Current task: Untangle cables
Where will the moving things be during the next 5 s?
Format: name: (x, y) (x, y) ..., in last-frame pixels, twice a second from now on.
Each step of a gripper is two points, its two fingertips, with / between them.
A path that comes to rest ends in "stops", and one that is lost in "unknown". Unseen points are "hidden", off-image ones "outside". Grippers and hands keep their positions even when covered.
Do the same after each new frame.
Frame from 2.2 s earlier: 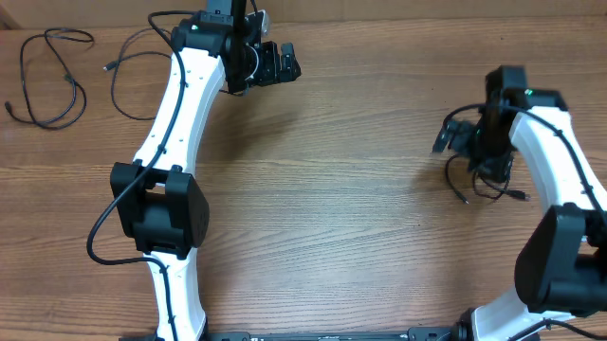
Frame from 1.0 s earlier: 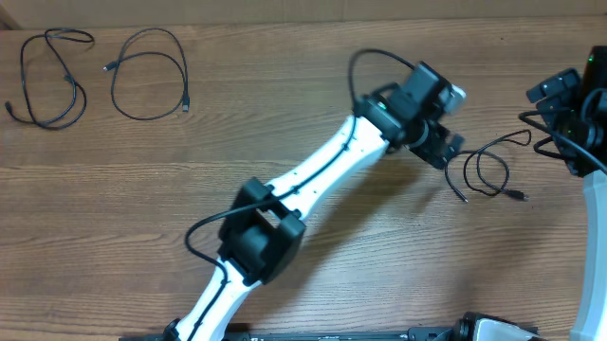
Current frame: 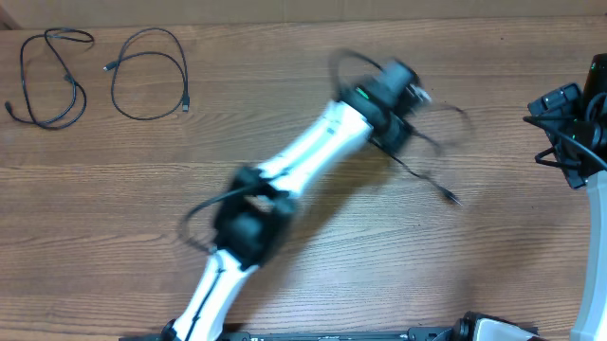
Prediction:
black cable: (422, 147) (228, 113) (107, 150) (93, 184) (104, 189) (106, 188) (103, 187) (101, 186) (101, 186) (98, 192) (98, 198)
robot's left gripper: (396, 137)/(396, 137) (254, 58)/(254, 58) (66, 108)/(66, 107) (75, 144)/(75, 143) (96, 151)/(97, 151) (39, 185)/(81, 156) (68, 132)/(105, 103) (146, 119)/(163, 110) (138, 210)/(138, 210) (60, 229)/(61, 229) (73, 232)/(73, 232)
robot's right gripper: (547, 111)/(576, 162) (528, 108)/(555, 156) (520, 111)/(547, 158) (520, 109)/(547, 156) (521, 105)/(547, 152) (521, 105)/(548, 151) (521, 105)/(547, 151) (521, 104)/(547, 151) (517, 107)/(543, 153) stops

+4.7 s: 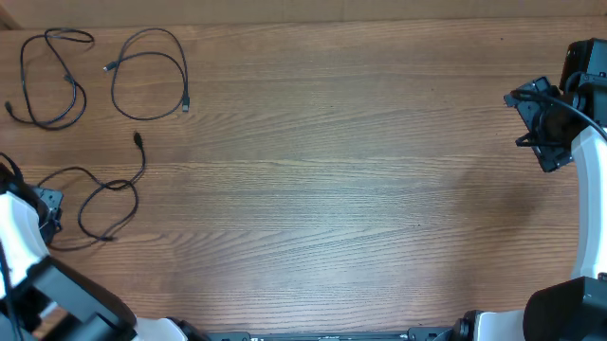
robot's left gripper: (48, 224)/(48, 224) (78, 222)/(78, 222) (58, 134)/(68, 111) (100, 121)/(136, 104) (128, 200)/(178, 186) (166, 208)/(220, 214) (161, 254)/(226, 274) (172, 287)/(235, 315) (179, 303)/(237, 323) (127, 237)/(193, 238) (140, 196)/(196, 193)

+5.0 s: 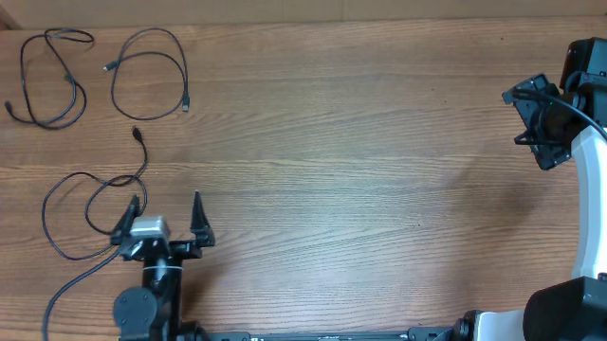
robot's left gripper: (140, 196)/(196, 193) (155, 201)/(206, 199) (155, 201)/(206, 198) (159, 200)/(209, 199) (158, 200)/(209, 199) (156, 203)/(204, 197) (150, 202)/(202, 198) stops
robot's right gripper: (512, 104)/(537, 149) (512, 104)/(537, 149) (512, 104)/(537, 149) (512, 104)/(537, 149) (512, 104)/(537, 149) (512, 103)/(537, 149) (512, 104)/(537, 149) (511, 103)/(537, 149) (511, 95)/(539, 143) (507, 116)/(545, 151) (461, 167)/(509, 167)

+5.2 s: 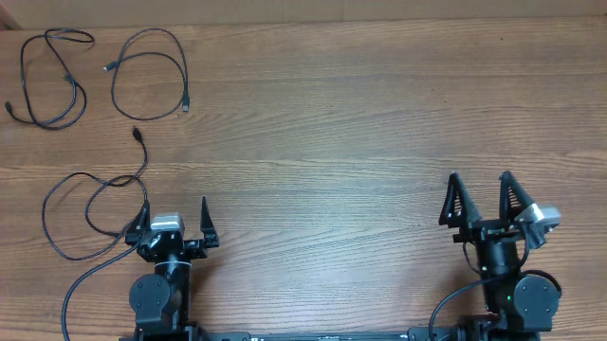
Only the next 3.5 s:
robot's right gripper: (455, 175)/(502, 173) (442, 188)/(487, 188) (436, 192)/(486, 189) stops

